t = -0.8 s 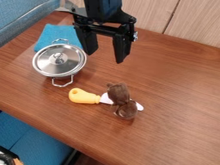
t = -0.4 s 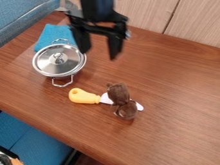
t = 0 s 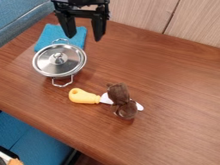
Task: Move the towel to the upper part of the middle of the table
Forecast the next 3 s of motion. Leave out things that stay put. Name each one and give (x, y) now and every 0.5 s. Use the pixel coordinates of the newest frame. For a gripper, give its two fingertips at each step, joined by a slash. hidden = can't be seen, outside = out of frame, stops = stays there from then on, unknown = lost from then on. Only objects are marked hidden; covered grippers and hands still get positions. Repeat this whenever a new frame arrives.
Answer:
blue towel: (61, 39) (61, 39) (61, 39) (61, 39) (80, 43) (105, 49) (129, 55)
black robot gripper: (70, 38)/(97, 41) (53, 23)/(79, 24) (49, 29)/(73, 30) (49, 36)/(72, 37) (68, 41)/(92, 43) (92, 46)/(116, 50) (116, 52)/(140, 56)

